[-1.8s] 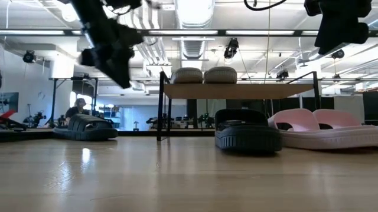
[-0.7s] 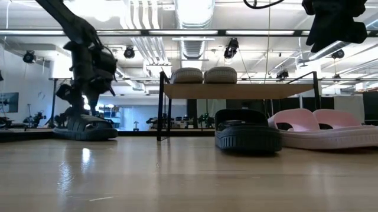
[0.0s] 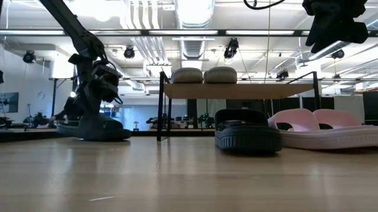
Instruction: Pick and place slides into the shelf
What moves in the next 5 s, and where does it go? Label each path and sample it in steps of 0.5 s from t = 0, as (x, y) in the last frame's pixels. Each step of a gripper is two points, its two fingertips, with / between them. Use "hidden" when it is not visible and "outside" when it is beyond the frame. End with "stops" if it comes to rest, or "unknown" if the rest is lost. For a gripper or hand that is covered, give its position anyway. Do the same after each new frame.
black slide: (94, 128) (83, 102) (92, 100) (126, 105) (134, 106) (128, 103) (133, 113) (142, 120) (151, 127) (157, 133) (149, 132)
robot's left gripper: (92, 117)/(95, 114) (77, 84)/(77, 84) (74, 64)/(74, 64) (126, 76)/(126, 76) (151, 81)/(151, 81) (144, 83)/(144, 83) (155, 91)/(155, 91) (172, 94)/(172, 94) (178, 103)/(180, 96) (175, 97)/(180, 82) (142, 63)/(152, 45)
robot's right gripper: (308, 47)/(312, 52) (308, 48)/(312, 53) (309, 50)/(313, 55) (314, 51)/(318, 56) (318, 60)/(321, 65) (316, 59)/(320, 64) (316, 59)/(320, 64) (323, 58)/(326, 64) stops

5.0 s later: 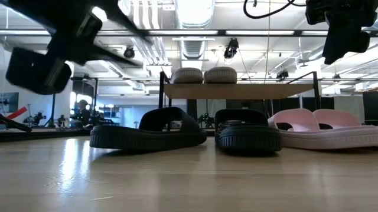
black slide: (149, 132) (149, 132) (149, 132) (157, 132) (165, 132) (174, 132) stops
robot's left gripper: (142, 63)/(152, 45) (97, 79)/(97, 78) (96, 124)/(96, 124) (118, 140)/(118, 140) (132, 142)/(132, 142) (152, 141)/(152, 141) (139, 129)/(139, 129) (142, 121)/(142, 121) (140, 122)/(140, 122) (138, 124)/(138, 123) (137, 124)/(137, 124)
robot's right gripper: (325, 58)/(327, 63) (323, 58)/(325, 64) (320, 59)/(323, 64) (320, 59)/(323, 64) (320, 59)/(323, 64) (318, 59)/(321, 64) (366, 74)/(368, 76) outside outside outside outside

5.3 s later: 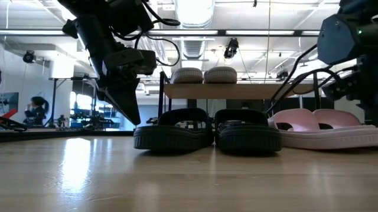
black slide: (174, 132) (173, 132) (173, 132) (178, 132) (184, 131) stops
black slide: (247, 132) (246, 132) (245, 132) (241, 132) (237, 131) stops
pink slide: (316, 131) (300, 130) (293, 130) (289, 130) (285, 129) stops
pink slide: (351, 128) (345, 129) (343, 129) (340, 129) stops
robot's left gripper: (137, 124)/(137, 124) (137, 124)/(137, 124) (130, 124)/(130, 124) (147, 146)/(147, 146) (157, 143)/(157, 143) (134, 114)/(134, 114) (137, 82)/(137, 82) (147, 87)/(148, 87) (155, 103)/(155, 103) (168, 105)/(168, 105) (155, 104)/(155, 104)
robot's right gripper: outside (369, 136)/(369, 136) (368, 136)/(368, 136) (364, 136)/(364, 136) (367, 136)/(367, 136) (366, 133)/(366, 133) (351, 112)/(351, 112) (343, 73)/(343, 73) (344, 77)/(344, 77) stops

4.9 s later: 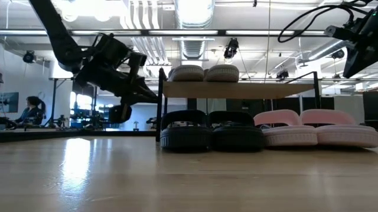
black slide: (185, 131) (185, 131) (185, 131) (184, 131) (175, 131) (165, 131) (164, 131) (164, 131) (164, 131) stops
black slide: (236, 131) (236, 131) (236, 131) (235, 131) (228, 131) (222, 131) stops
pink slide: (285, 129) (285, 129) (285, 129) (283, 129) (277, 129) (271, 129) stops
pink slide: (337, 130) (337, 130) (337, 130) (336, 130) (329, 129) (323, 129) stops
robot's left gripper: (159, 101)/(159, 101) (137, 100)/(137, 100) (133, 92)/(133, 92) (132, 93)/(132, 93) (132, 93)/(132, 93) (132, 92)/(132, 92) (119, 99)/(119, 99) (144, 127)/(145, 126) (175, 124)/(175, 124) (184, 122)/(184, 122) (173, 95)/(173, 95)
robot's right gripper: (345, 77)/(345, 77) (375, 86)/(375, 86) outside outside (369, 139)/(369, 139) (342, 126)/(342, 126) (356, 121)/(356, 121) (350, 119)/(350, 119) (353, 117)/(353, 117) (341, 109)/(341, 109) (338, 105)/(338, 105)

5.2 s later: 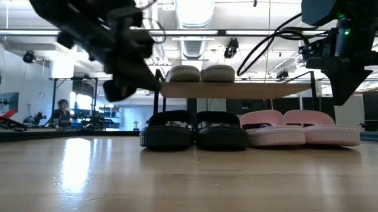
robot's left gripper: (159, 88)/(159, 88) (146, 78)/(146, 78) (165, 118)/(165, 118) (170, 130)/(170, 130) (173, 133)/(173, 133) (202, 115)/(202, 115) (223, 131)/(223, 131) (231, 124)/(231, 124) (242, 97)/(242, 97) (201, 109)/(201, 109) (159, 127)/(159, 127)
robot's right gripper: (338, 105)/(338, 105) (341, 106)/(341, 106) (342, 106)/(342, 106) (343, 106)/(344, 106) (344, 106)/(344, 106) (345, 106)/(345, 106) (348, 103)/(349, 103) (361, 99)/(361, 99) outside outside (361, 138)/(361, 138)

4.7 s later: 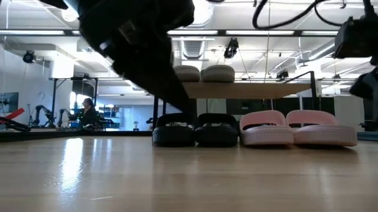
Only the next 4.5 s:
pink slide: (321, 129) (317, 129) (317, 128) (317, 128) (317, 128) (317, 128) (315, 129) (315, 129) (311, 128) (307, 128)
robot's left gripper: (192, 109)/(192, 109) (155, 129)/(155, 129) (160, 127)/(160, 127) (162, 127)/(162, 127) (163, 127)/(163, 127) (162, 127)/(162, 127) (162, 127)/(162, 127) (166, 127)/(166, 127) (171, 128)/(171, 128) (171, 128)/(171, 128)
robot's right gripper: outside (349, 145)/(349, 145) (353, 149)/(353, 149) (349, 148)/(349, 148) (337, 123)/(337, 123) (301, 129)/(301, 129) (276, 128)/(276, 128) (310, 128)/(310, 128) (342, 136)/(342, 136) (325, 133)/(325, 133)

